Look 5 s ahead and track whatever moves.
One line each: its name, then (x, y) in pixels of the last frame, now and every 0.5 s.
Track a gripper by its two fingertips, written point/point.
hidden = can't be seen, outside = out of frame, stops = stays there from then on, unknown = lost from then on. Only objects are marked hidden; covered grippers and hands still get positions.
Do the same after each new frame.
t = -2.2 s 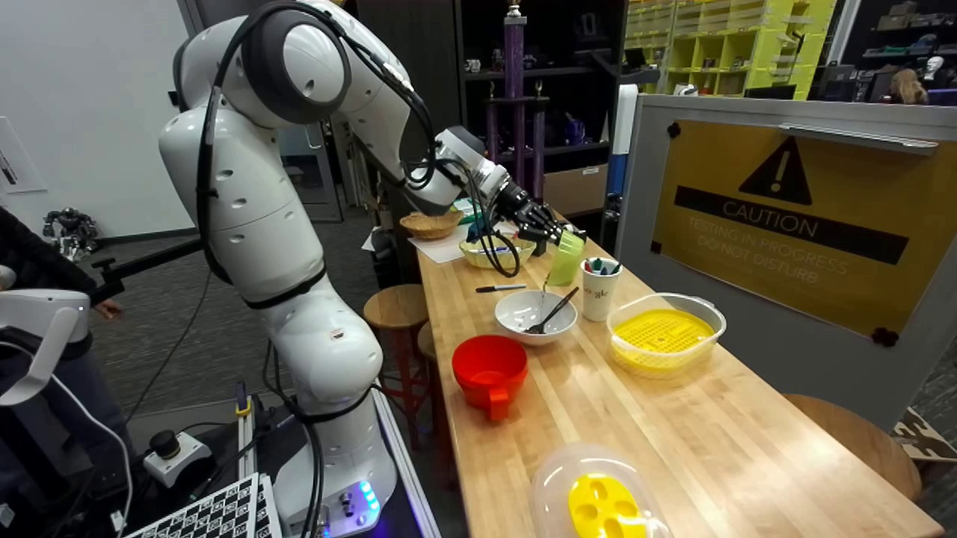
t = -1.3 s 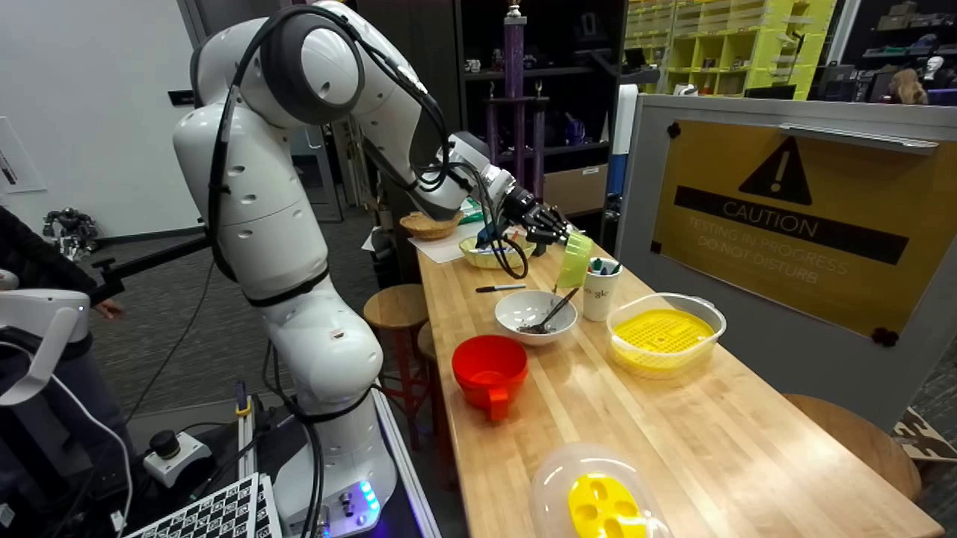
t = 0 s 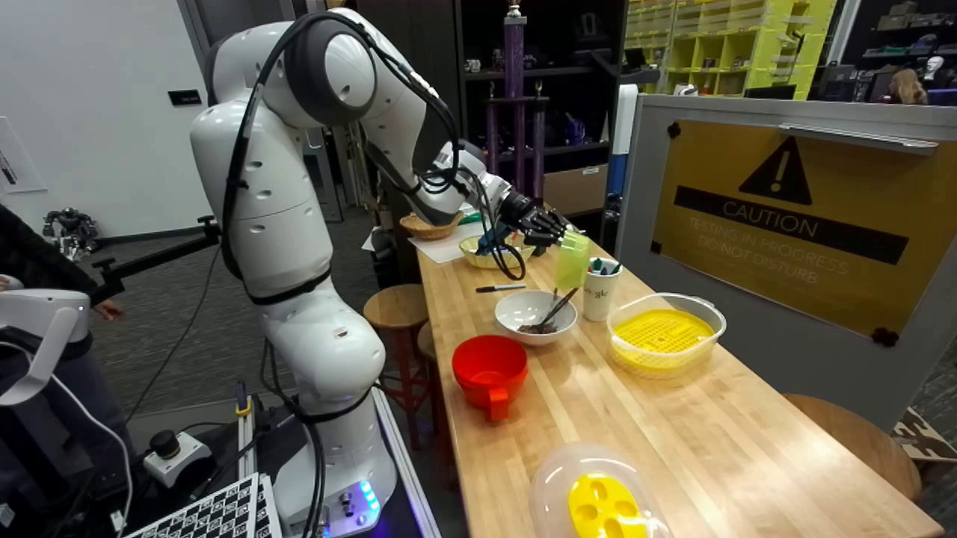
translucent green cup: (571, 262) (572, 262) (567, 259) (565, 257) (565, 249) (563, 248) (558, 263) (564, 271) (566, 283) (568, 296) (577, 308)
gripper: (576, 245)/(576, 244) (577, 245)/(578, 244) (572, 243)/(572, 242) (571, 242)/(571, 242) (572, 235)/(573, 234) (568, 230)/(568, 229) (559, 251)/(559, 250) (563, 259)/(563, 258) (560, 275)/(560, 275) (560, 285)/(560, 285) (566, 296)/(565, 296)

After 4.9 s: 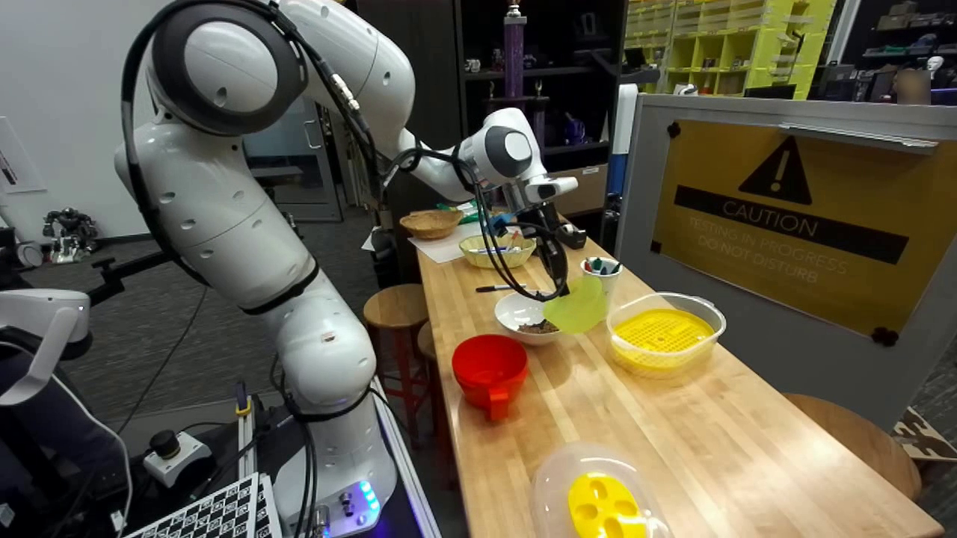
translucent green cup: (576, 305) (583, 324) (591, 343) (597, 361) (601, 375) (603, 387) stops
gripper: (564, 294)/(564, 293) (578, 313)/(577, 313) (582, 331)/(581, 331) (584, 347)/(584, 346) (588, 355)/(588, 354) (594, 358)/(588, 353) (602, 354)/(588, 344) (606, 338)/(591, 328) (589, 325)/(572, 313) (564, 318)/(543, 304) (563, 319)/(541, 304)

